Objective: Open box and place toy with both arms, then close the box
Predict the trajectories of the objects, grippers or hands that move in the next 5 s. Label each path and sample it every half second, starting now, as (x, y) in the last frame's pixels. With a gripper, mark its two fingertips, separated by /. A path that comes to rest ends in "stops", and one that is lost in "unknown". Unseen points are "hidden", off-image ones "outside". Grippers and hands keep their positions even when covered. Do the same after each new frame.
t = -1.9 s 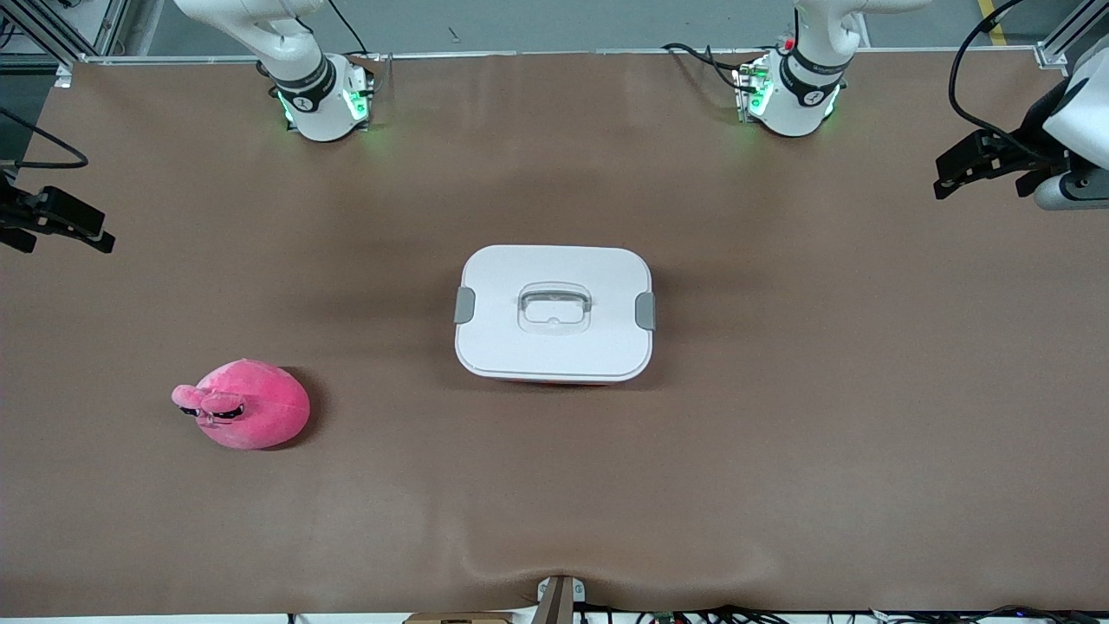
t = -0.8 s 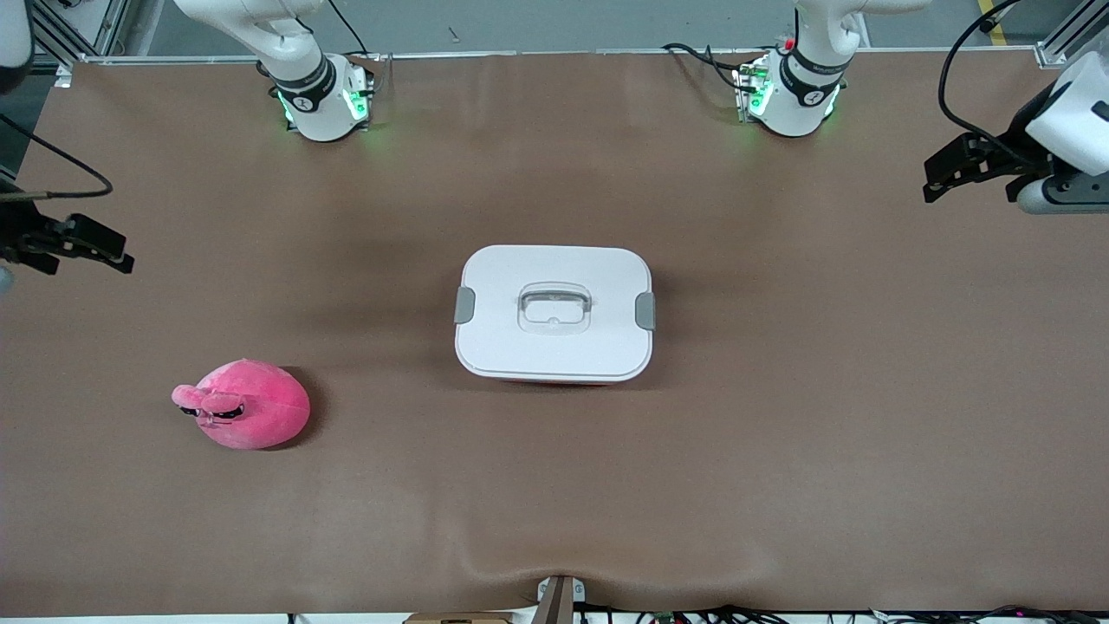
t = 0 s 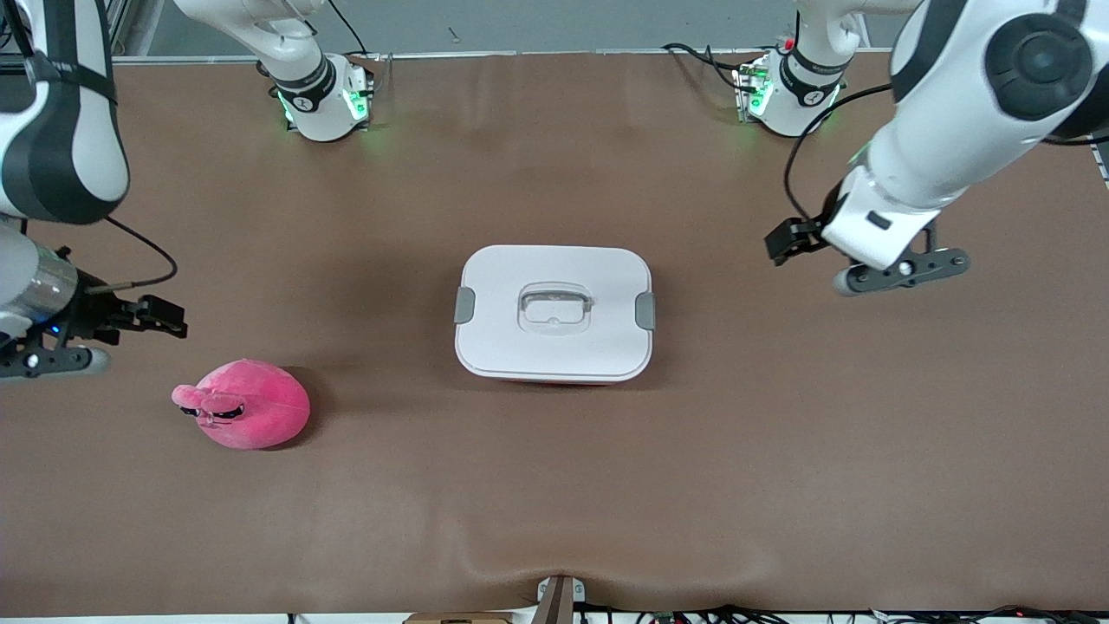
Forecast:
pink plush toy: (246, 404) (246, 404) (246, 404) (246, 404) (249, 404) (251, 403) (262, 393) (268, 382) (271, 370) stops
robot's left gripper: (775, 261)/(839, 249) (712, 305)/(768, 286) (681, 309)/(733, 284) (655, 309)/(700, 276) (590, 316)/(625, 277) (570, 307)/(588, 260) (557, 308)/(564, 267) (555, 317)/(557, 281) (556, 318)/(558, 287) (555, 310)/(556, 296) (551, 301)/(551, 298)
robot's right gripper: (120, 339)/(182, 333) (165, 392)/(221, 386) (182, 410)/(236, 405) (188, 407)/(241, 402) (208, 407)/(233, 404) (219, 406)/(225, 405) (213, 391)/(217, 390) (221, 372)/(225, 371) (216, 364)/(221, 362) (223, 353)/(228, 351) (233, 351)/(237, 348)

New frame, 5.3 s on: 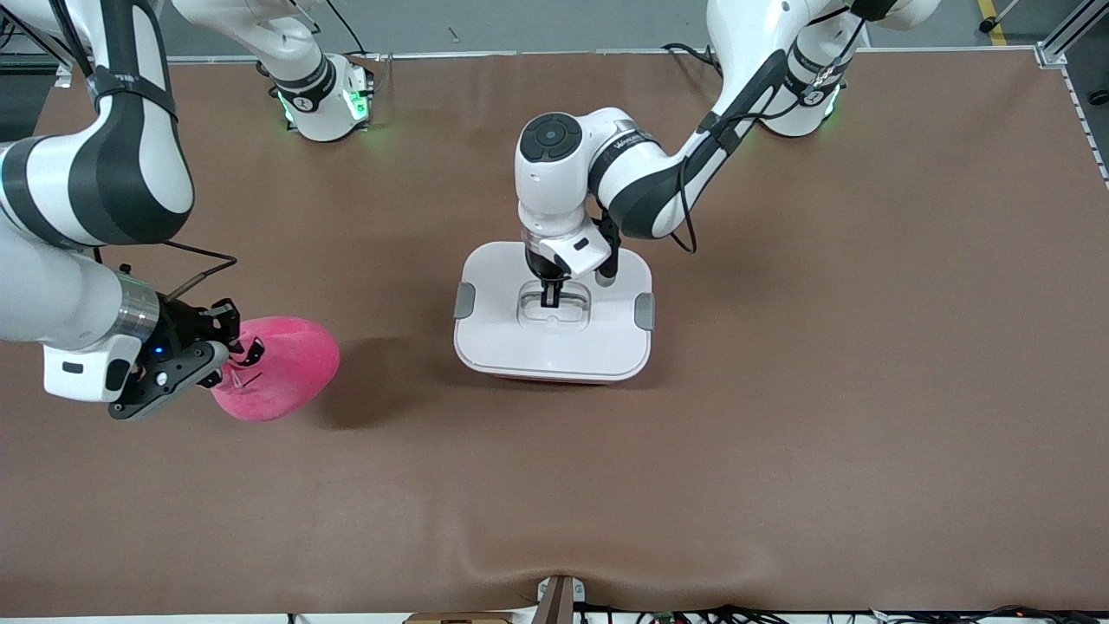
pink plush toy: (275, 367) (283, 366) (290, 365) (294, 366) (315, 361) (387, 336) (432, 311) (464, 294) (459, 288) (464, 282) (470, 277)
white lid with grey clips: (554, 310) (552, 304) (550, 298) (565, 296) (609, 303) (704, 329) (788, 324) (821, 329) (832, 327) stops
robot's left gripper: (551, 301)/(552, 298) (549, 298)/(549, 295) (548, 295)/(548, 291) (547, 283)/(548, 279) (610, 293)/(611, 290) (704, 323)/(707, 319) (782, 319)/(785, 316) (817, 328)/(821, 325) (827, 322)/(831, 320) stops
robot's right gripper: (233, 351)/(237, 348) (233, 351)/(237, 347) (250, 347)/(253, 343) (252, 348)/(255, 343) (283, 332)/(284, 327) (377, 295)/(377, 290) (432, 266)/(430, 262) (462, 247)/(460, 243) (455, 245)/(453, 241) (463, 237)/(460, 233) (470, 232)/(468, 228)

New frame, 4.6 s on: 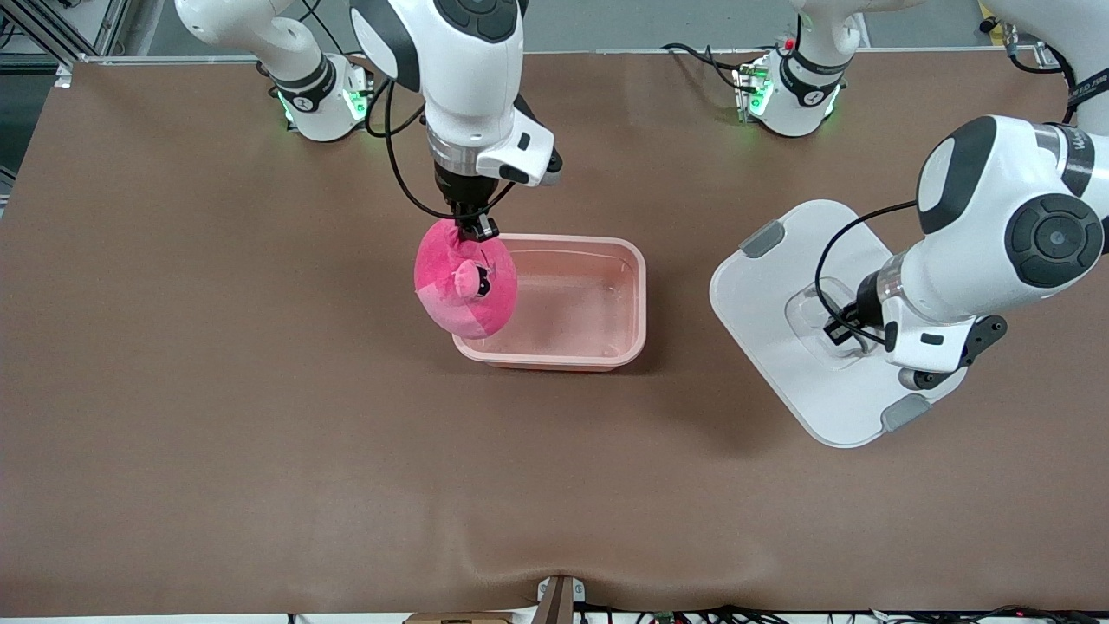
pink plush toy: (466, 279) (473, 276) (532, 303) (541, 306) (549, 308) (558, 310) hidden hidden hidden hidden hidden
white lid with grey clips: (839, 322) (833, 322) (827, 320) (778, 312) (729, 304) (680, 296) (628, 295) (590, 295) (568, 296) (555, 297) (550, 294)
robot's left gripper: (836, 322)/(840, 319) (832, 321)/(835, 318) (828, 320)/(832, 317) (824, 319)/(828, 316) (767, 303)/(770, 300) (689, 295)/(691, 291) (625, 294)/(625, 290) (588, 291)/(588, 287) (562, 288)/(563, 284) (552, 288)/(553, 285) (544, 284)/(545, 281)
robot's right gripper: (465, 235)/(463, 231) (470, 232)/(468, 228) (480, 242)/(464, 215) (476, 257)/(449, 207) (387, 308)/(378, 249) (285, 301)/(318, 241) (161, 272)/(231, 229) (78, 236)/(159, 216) (32, 208)/(102, 216) (20, 241)/(89, 249) (41, 236)/(109, 242)

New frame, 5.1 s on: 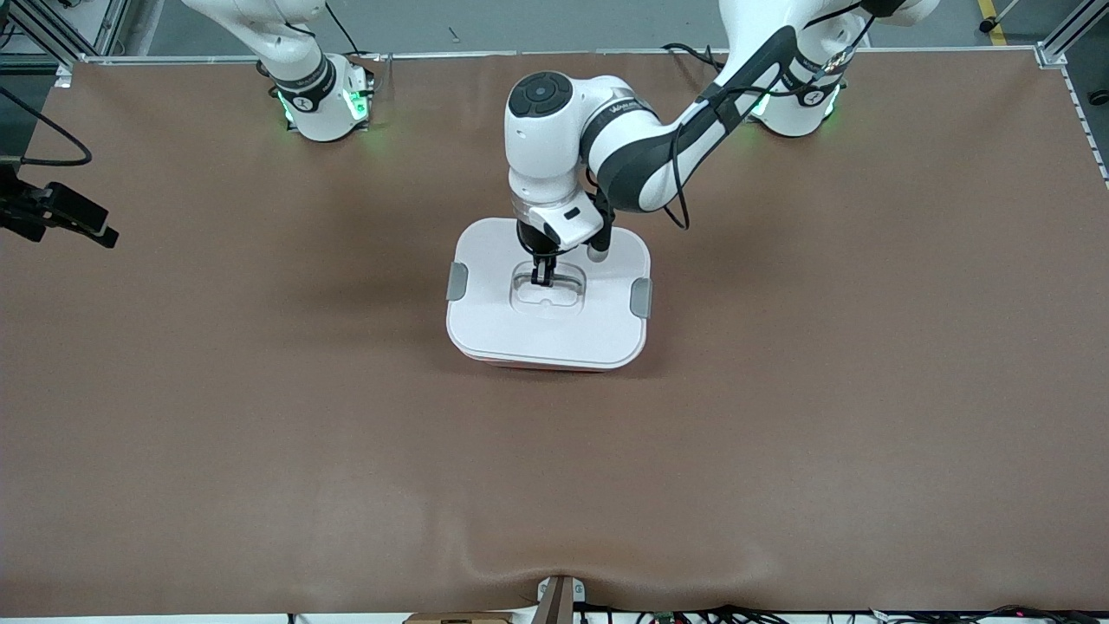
robot's left gripper: (545, 284)/(546, 280) (549, 287)/(550, 284) (547, 289)/(548, 286) (547, 288)/(547, 285) (547, 287)/(547, 284) (547, 287)/(547, 283) (545, 284)/(546, 281) (548, 289)/(548, 285) (548, 288)/(548, 285) (544, 301)/(548, 273) (601, 316)/(619, 267)
robot's right gripper: (45, 236)/(112, 241) (73, 233)/(140, 236) (64, 237)/(131, 241) (51, 240)/(118, 241) stops

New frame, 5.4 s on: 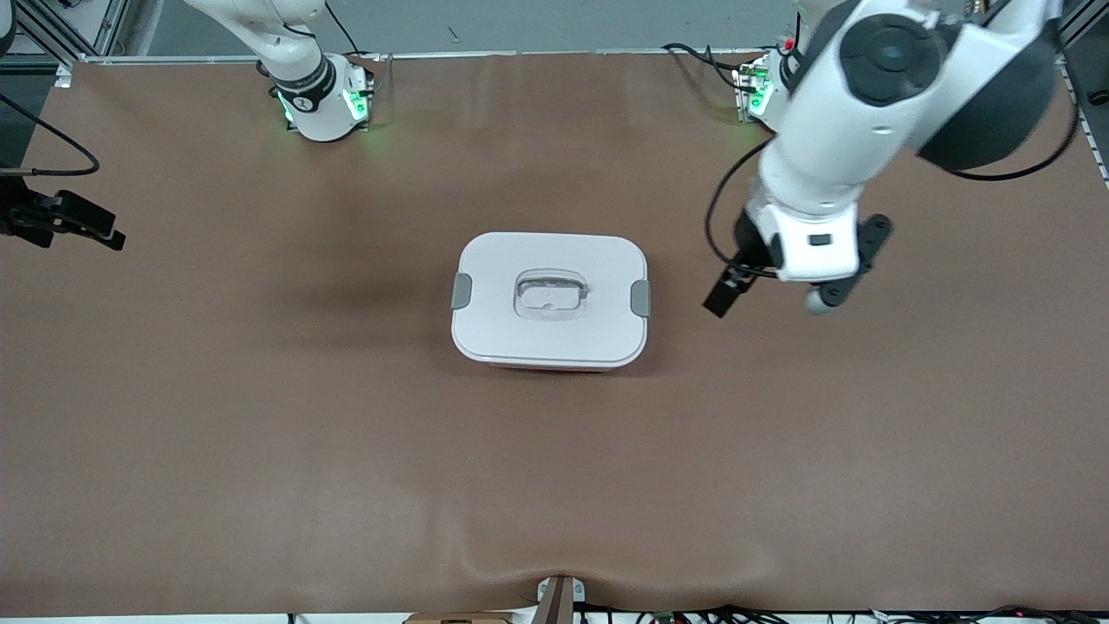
robot's left gripper: (712, 311)/(748, 264) (818, 303)/(873, 269) (887, 255)/(959, 237) (959, 187)/(1039, 180) (948, 184)/(1027, 177) (953, 190)/(1031, 182) (943, 200)/(1018, 192) (935, 200)/(1010, 191) (938, 192)/(1013, 183) stops

